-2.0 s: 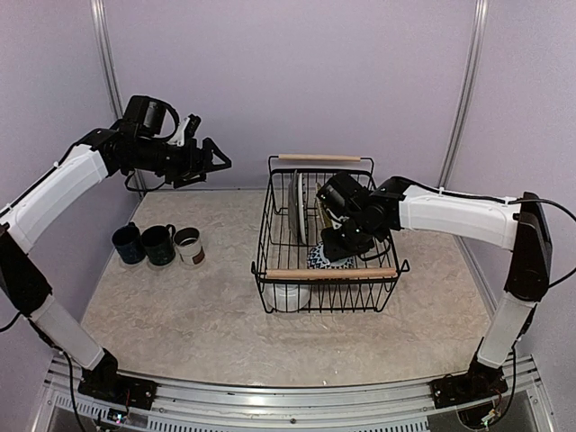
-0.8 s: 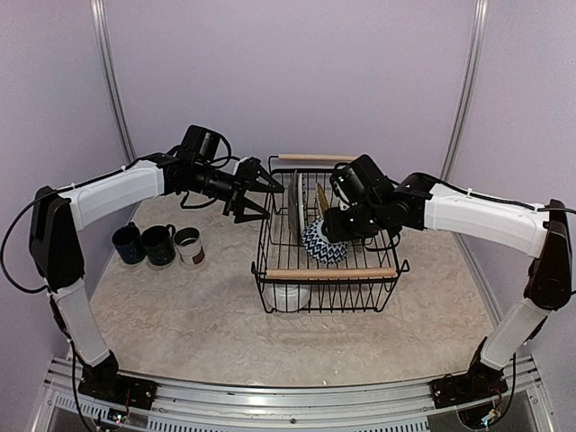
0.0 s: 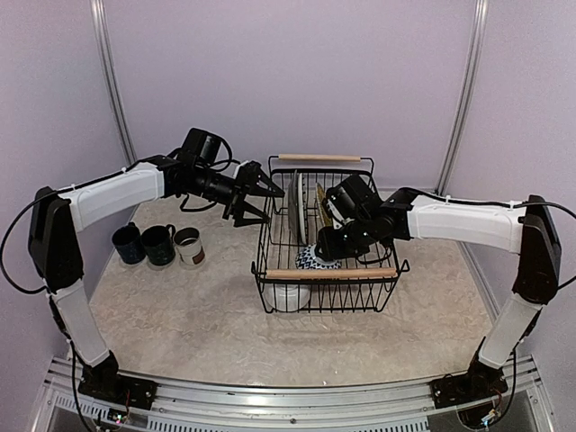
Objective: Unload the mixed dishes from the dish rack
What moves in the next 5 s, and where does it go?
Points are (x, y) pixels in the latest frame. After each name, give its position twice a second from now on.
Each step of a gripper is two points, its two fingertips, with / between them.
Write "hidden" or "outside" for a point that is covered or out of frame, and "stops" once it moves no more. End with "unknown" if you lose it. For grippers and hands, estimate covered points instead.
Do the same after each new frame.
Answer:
blue and red patterned bowl: (318, 262) (324, 251) (327, 235) (321, 239) (320, 249) (348, 253) (356, 255) (356, 257) (356, 257) stops
robot's left gripper: (270, 220)/(284, 196) (285, 225)/(301, 200) (294, 237)/(312, 211) (319, 229)/(327, 203) (325, 208)/(325, 206) (315, 224)/(321, 209) (282, 207)/(297, 192) (250, 190)/(264, 178) (247, 198)/(261, 186) (249, 203)/(263, 190) (249, 203)/(263, 191)
robot's right gripper: (318, 251)/(334, 249) (330, 234)/(345, 236) (333, 220)/(347, 224) (326, 213)/(339, 218) (328, 208)/(334, 211) (330, 206)/(347, 211) (332, 242)/(367, 236) (345, 251)/(372, 245) (345, 248)/(370, 245) (347, 245)/(367, 243) (348, 246)/(363, 244)

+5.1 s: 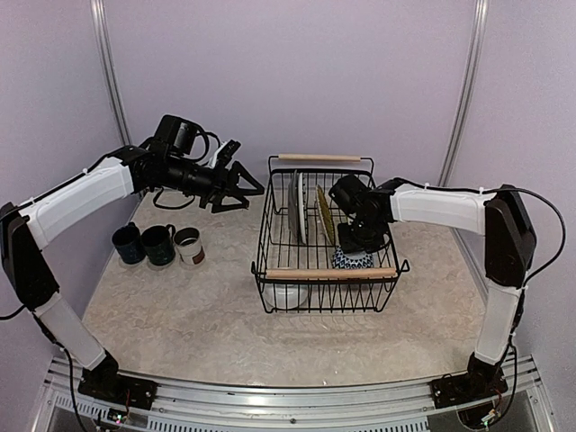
blue and red patterned bowl: (353, 261) (341, 251) (331, 243) (325, 232) (326, 237) (341, 267) (346, 276) (345, 276) (345, 273) (303, 196) (213, 191)
robot's left gripper: (249, 204)/(263, 191) (260, 213)/(274, 198) (287, 215)/(300, 197) (294, 223)/(310, 201) (319, 210)/(321, 199) (310, 223)/(319, 207) (317, 221)/(336, 210) (327, 264)/(349, 264) (326, 274)/(327, 274) (313, 208)/(314, 208) (191, 195)/(192, 195)
robot's right gripper: (346, 248)/(362, 246) (340, 238)/(356, 238) (336, 228)/(350, 232) (332, 213)/(344, 219) (331, 206)/(340, 212) (337, 205)/(348, 209) (349, 223)/(378, 224) (395, 174)/(430, 184) (390, 188)/(425, 196) (393, 189)/(427, 198) (384, 191)/(418, 199)

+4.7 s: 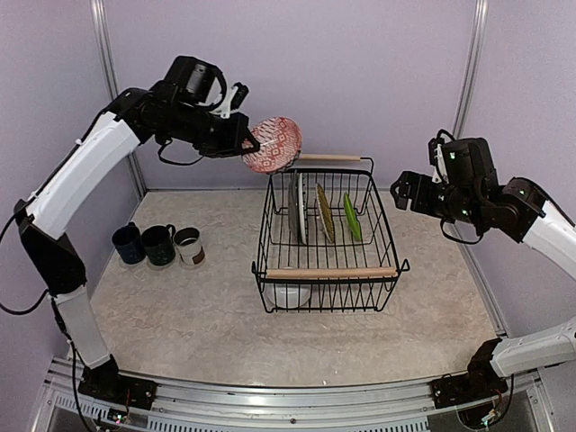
blue and red patterned bowl: (272, 145) (171, 223) (120, 266) (110, 280) stops
robot's left gripper: (259, 151)/(260, 151) (147, 243)/(148, 243) (107, 294)/(107, 293) (106, 301)/(106, 299) (102, 301)/(108, 274) (107, 217)/(124, 184) (194, 177)/(218, 157) (224, 213)/(244, 198) (242, 234)/(257, 217) (243, 234)/(258, 217) (247, 238)/(264, 219)
robot's right gripper: (392, 188)/(426, 197) (379, 193)/(413, 200) (374, 195)/(409, 201) (372, 197)/(406, 204) (370, 198)/(404, 204) (338, 208)/(373, 208) (295, 253)/(328, 249) (291, 272)/(320, 270) (291, 272)/(323, 280) (288, 262)/(315, 275) (288, 280)/(317, 293)

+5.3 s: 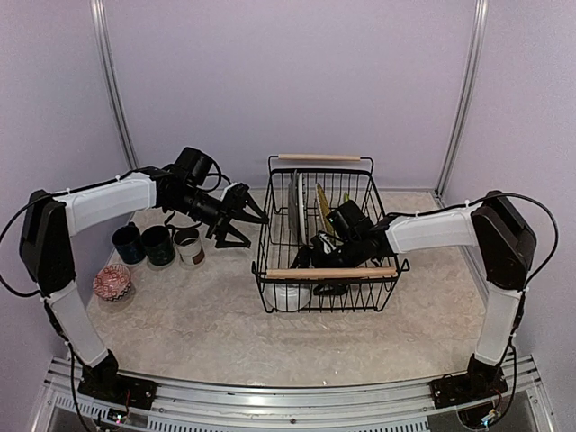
white bowl: (287, 290) (287, 290) (285, 289) (288, 285) (299, 279) (305, 271) (298, 262) (300, 264) (305, 257) (300, 224) (276, 195)
robot's left gripper: (251, 244)/(268, 222) (251, 244)/(269, 222) (251, 244)/(269, 222) (251, 244)/(269, 222) (252, 245)/(269, 223) (252, 245)/(269, 223) (245, 247)/(266, 228) (229, 224)/(253, 211) (223, 218)/(249, 206) (222, 217)/(247, 206) (220, 210)/(243, 199)
robot's right gripper: (288, 277)/(315, 292) (285, 275)/(310, 292) (286, 268)/(308, 289) (281, 257)/(299, 279) (274, 250)/(282, 264) (271, 257)/(283, 269) (289, 253)/(316, 257) (315, 261)/(333, 259) (322, 257)/(322, 257) (328, 221)/(329, 221) (294, 187)/(294, 187)

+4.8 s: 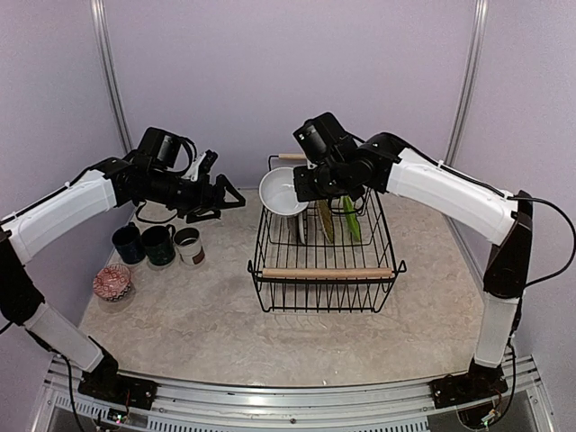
white bowl: (284, 192) (262, 202) (250, 203) (243, 210) (233, 219) (208, 233) (152, 257) (115, 260) (109, 272) (112, 281) (111, 281)
robot's left gripper: (221, 214)/(244, 203) (219, 208)/(240, 200) (223, 212)/(235, 211) (223, 216)/(228, 216) (221, 218)/(222, 218) (185, 239)/(187, 239) (135, 281)/(136, 281) (102, 279)/(102, 278) (105, 291)/(105, 290) (101, 293)/(105, 281) (116, 214)/(137, 181)
robot's right gripper: (307, 187)/(308, 187) (283, 194)/(284, 194) (272, 196)/(273, 195) (263, 202)/(264, 202) (254, 204)/(259, 203) (244, 202)/(285, 189) (290, 181)/(335, 174) (292, 188)/(336, 181) (293, 189)/(337, 182) (293, 189)/(337, 183) (299, 194)/(343, 188)

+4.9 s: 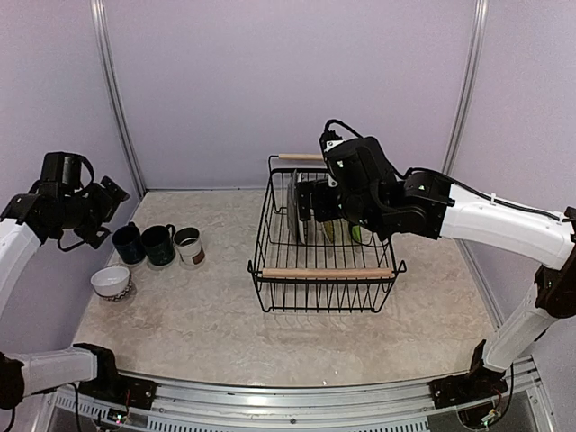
robot's left gripper: (109, 230)/(127, 196) (165, 159)/(190, 141) (183, 182)/(210, 179) (180, 179)/(207, 176) (182, 180)/(208, 176) (182, 180)/(208, 177) stops
robot's right gripper: (297, 193)/(341, 187) (311, 204)/(355, 198) (329, 203)/(365, 200) (333, 196)/(355, 192) (316, 184)/(339, 181) (301, 175)/(313, 175) (297, 180)/(304, 181) (295, 179)/(308, 180) (292, 178)/(301, 179) (290, 179)/(297, 180) (287, 184)/(295, 185)

